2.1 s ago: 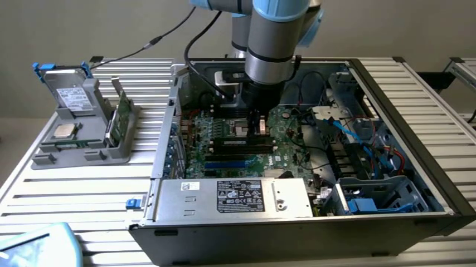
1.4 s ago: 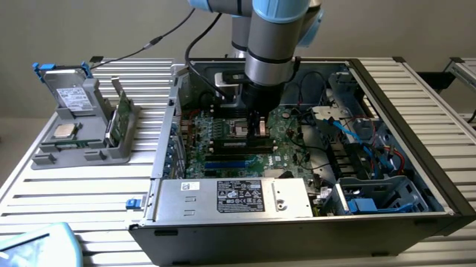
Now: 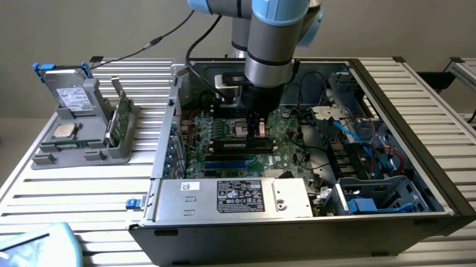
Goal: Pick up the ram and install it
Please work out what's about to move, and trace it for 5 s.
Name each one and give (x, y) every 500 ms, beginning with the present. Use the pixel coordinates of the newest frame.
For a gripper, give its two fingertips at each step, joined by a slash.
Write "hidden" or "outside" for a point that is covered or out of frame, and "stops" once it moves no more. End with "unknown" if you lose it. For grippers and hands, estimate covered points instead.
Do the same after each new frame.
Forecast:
gripper: (250, 144)/(251, 145) (250, 145)/(251, 146) (250, 145)/(250, 146) (250, 146)/(250, 147) (250, 146)/(250, 147) (250, 146)/(250, 147) (250, 145)/(250, 147) (249, 141)/(251, 151) (246, 140)/(248, 152) (244, 137)/(246, 148) (244, 133)/(246, 145)

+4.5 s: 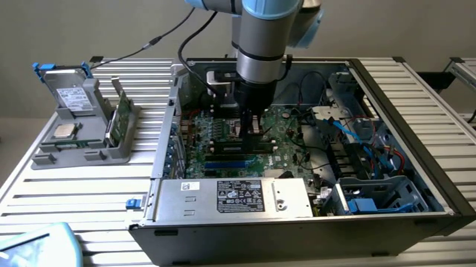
gripper: (244, 137)/(246, 148) (244, 133)/(246, 145) (244, 131)/(246, 143) (244, 131)/(246, 143) (244, 131)/(246, 143) (244, 133)/(246, 142) (245, 136)/(245, 138) (247, 137)/(247, 137) (257, 137)/(257, 137) (261, 138)/(261, 138) (261, 139)/(261, 140)

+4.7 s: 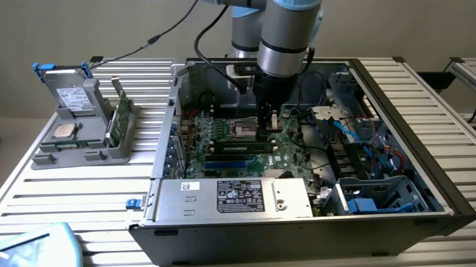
gripper: (261, 139)/(261, 139) (261, 140)/(261, 140) (260, 140)/(260, 141) (259, 141)/(259, 141) (259, 142)/(259, 142) (258, 143)/(259, 143) (258, 143)/(258, 143) (258, 144)/(258, 144) (257, 143)/(257, 144) (254, 143)/(254, 143) (249, 143)/(249, 143)

